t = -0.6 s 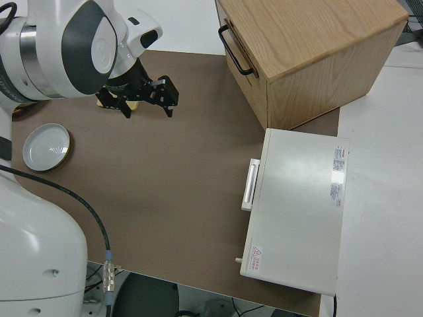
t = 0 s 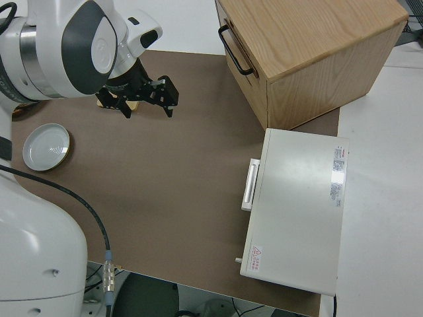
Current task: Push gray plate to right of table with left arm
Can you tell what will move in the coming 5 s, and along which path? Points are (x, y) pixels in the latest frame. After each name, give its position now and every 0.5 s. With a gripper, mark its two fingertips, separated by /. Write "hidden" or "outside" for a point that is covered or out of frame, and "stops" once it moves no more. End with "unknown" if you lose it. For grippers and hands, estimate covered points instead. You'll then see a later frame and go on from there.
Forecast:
gray plate: (46, 147) (46, 147) (46, 147) (46, 147) (46, 147) (46, 147) (46, 147) (47, 147) (50, 146) (56, 145) (76, 146)
left gripper: outside outside outside outside (25, 129)/(2, 132) (30, 135)/(7, 139) (35, 143)/(13, 147) (37, 148)/(20, 151) (35, 149)/(27, 151) (38, 149)/(36, 151) (58, 152)/(56, 154)

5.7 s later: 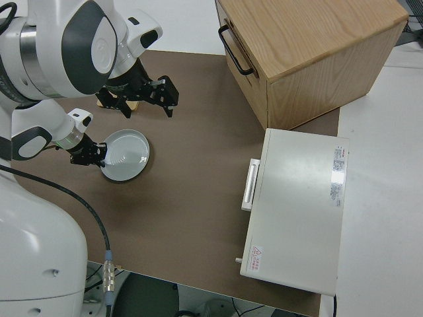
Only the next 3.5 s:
gray plate: (124, 155) (155, 171) (165, 176) stops
left gripper: (105, 165)/(102, 167) (134, 183)/(132, 184) (129, 177)/(120, 179) (107, 160)/(88, 162) (85, 142)/(57, 145) outside outside outside

